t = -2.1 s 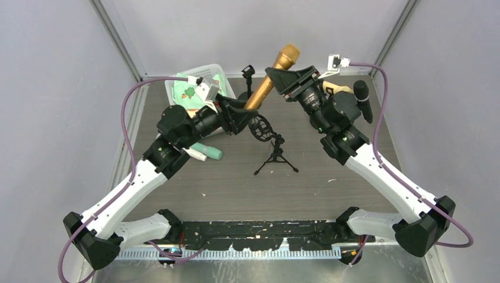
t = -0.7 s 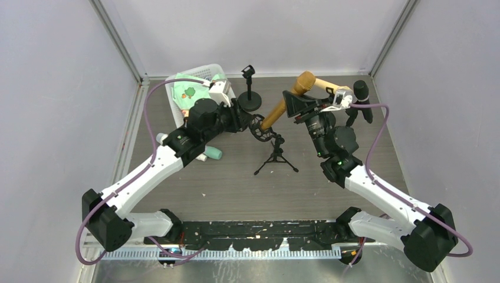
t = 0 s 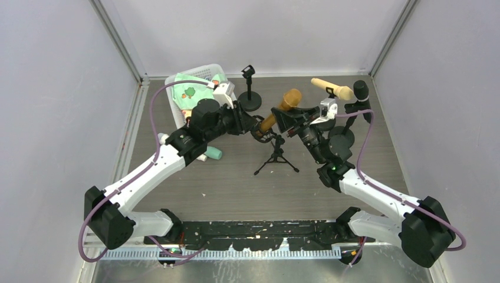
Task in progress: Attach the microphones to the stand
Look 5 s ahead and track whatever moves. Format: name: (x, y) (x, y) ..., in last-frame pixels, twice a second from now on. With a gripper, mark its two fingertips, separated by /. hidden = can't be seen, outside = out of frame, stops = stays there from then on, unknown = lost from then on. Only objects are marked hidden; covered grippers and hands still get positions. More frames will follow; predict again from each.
gold microphone: (277, 113) (263, 128) (256, 133) (256, 133) (257, 132) (259, 131) (264, 102) (272, 77) (282, 65) (286, 63) (286, 63)
black tripod stand with shock mount: (273, 145) (273, 145) (273, 145) (273, 145) (273, 145) (275, 144) (279, 117) (284, 93) (291, 83) stops
robot's left gripper: (251, 120)/(256, 120) (251, 120)/(256, 120) (250, 120)/(257, 120) (245, 117)/(258, 118) (244, 116)/(257, 118) (245, 117)/(258, 119) (231, 111)/(246, 113) (214, 113)/(230, 114) (210, 117)/(226, 118) (205, 118)/(225, 118) (184, 136)/(203, 126)
robot's right gripper: (275, 107)/(281, 104) (269, 126)/(280, 119) (281, 130)/(295, 122) (282, 146)/(297, 137) (277, 157)/(290, 150) (274, 144)/(280, 141) (280, 124)/(284, 123) (286, 96)/(290, 96) (299, 88)/(303, 88) (290, 94)/(304, 93) (288, 104)/(303, 102)

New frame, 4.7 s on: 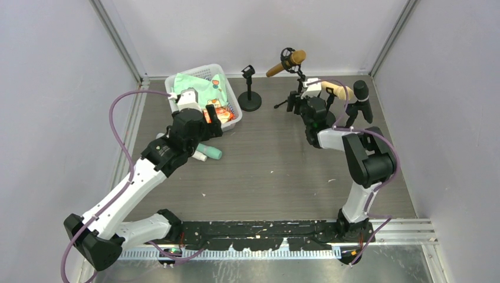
white microphone: (181, 148) (181, 148) (181, 148) (181, 148) (177, 152) (168, 149) (157, 122) (223, 121) (257, 120) (262, 120) (268, 122)
robot's left gripper: (197, 125)/(218, 121) (175, 149)/(191, 135) (171, 162)/(180, 146) (175, 160)/(183, 145) (176, 158)/(180, 149) (166, 154)/(169, 147) (156, 128)/(162, 121) (236, 120)/(244, 122) (254, 119)/(261, 123) (259, 122)/(266, 126) (253, 119)/(268, 125)
robot's right gripper: (290, 97)/(305, 95) (282, 111)/(298, 108) (284, 119)/(301, 115) (287, 126)/(303, 122) (290, 127)/(306, 124) (294, 126)/(311, 123) (293, 120)/(311, 117) (275, 110)/(289, 110) (268, 108)/(278, 110) (258, 109)/(267, 111) (268, 108)/(274, 109)

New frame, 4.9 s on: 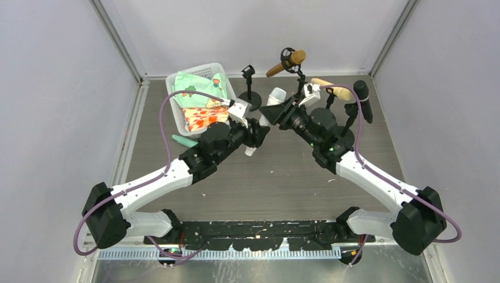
white microphone: (265, 121) (290, 124) (304, 128) (308, 132) (312, 136) (316, 139) (317, 141) (315, 139) (313, 136) (311, 132) (310, 128)
black round-base stand with clip: (249, 91) (249, 91) (249, 91) (249, 91) (249, 91) (250, 92) (252, 121) (257, 148) (258, 151) stops
robot's left gripper: (257, 121)/(268, 126) (219, 89)/(240, 84) (231, 80)/(250, 71) (240, 80)/(258, 70) (243, 79)/(256, 72) (247, 82)/(257, 78) (252, 107)/(263, 105) (254, 132)/(265, 131) (249, 135)/(270, 138) (247, 139)/(267, 149) (258, 135)/(271, 143)
robot's right gripper: (263, 108)/(268, 109) (294, 107)/(301, 108) (299, 117)/(307, 117) (303, 120)/(311, 120) (307, 125)/(316, 125) (311, 128)/(320, 128) (312, 130)/(321, 130) (311, 129)/(319, 128) (307, 127)/(315, 127) (308, 121)/(315, 120) (308, 118)/(315, 118)

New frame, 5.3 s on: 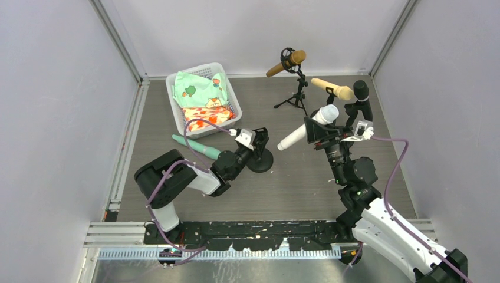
white microphone: (309, 127) (301, 123) (299, 120) (295, 119) (289, 120) (285, 123) (283, 122) (283, 123) (288, 129) (286, 135) (283, 139)
robot's right gripper: (307, 117)/(313, 116) (302, 112)/(308, 111) (301, 110)/(307, 109) (296, 110)/(302, 108) (288, 112)/(294, 109) (282, 120)/(288, 116) (279, 119)/(285, 116) (282, 120)/(288, 118) (288, 132)/(301, 126) (305, 133)/(321, 132) (288, 138)/(306, 138)

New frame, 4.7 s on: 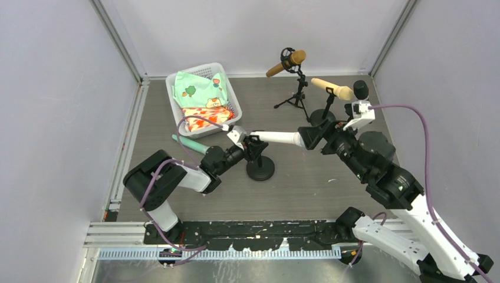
white microphone: (284, 138) (281, 140) (280, 141) (280, 141) (280, 142) (280, 142) (278, 141) (270, 138) (260, 138) stops
robot's right gripper: (299, 128)/(318, 129) (288, 142)/(305, 142) (283, 140)/(295, 140) (281, 139)/(291, 139) (281, 140)/(291, 140) (282, 140)/(292, 141) (278, 139)/(288, 139) (270, 138)/(280, 138) (263, 139)/(272, 139) stops

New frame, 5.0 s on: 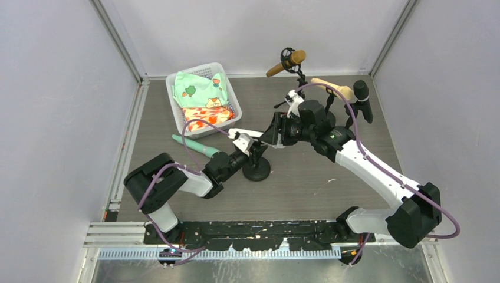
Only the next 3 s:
white microphone: (259, 138) (272, 139) (280, 130) (285, 114) (290, 98) stops
black round-base stand with clip: (256, 159) (267, 161) (274, 152) (279, 136) (285, 120) stops
robot's left gripper: (263, 142)/(267, 145) (274, 148)/(278, 152) (291, 127)/(295, 131) (292, 100)/(296, 103) (284, 106)/(298, 118) (254, 119)/(274, 127) (191, 137)/(213, 132)
robot's right gripper: (262, 138)/(273, 138) (287, 123)/(305, 121) (310, 122)/(331, 118) (322, 128)/(343, 126) (326, 129)/(348, 128) (321, 122)/(348, 124) (329, 123)/(353, 131)

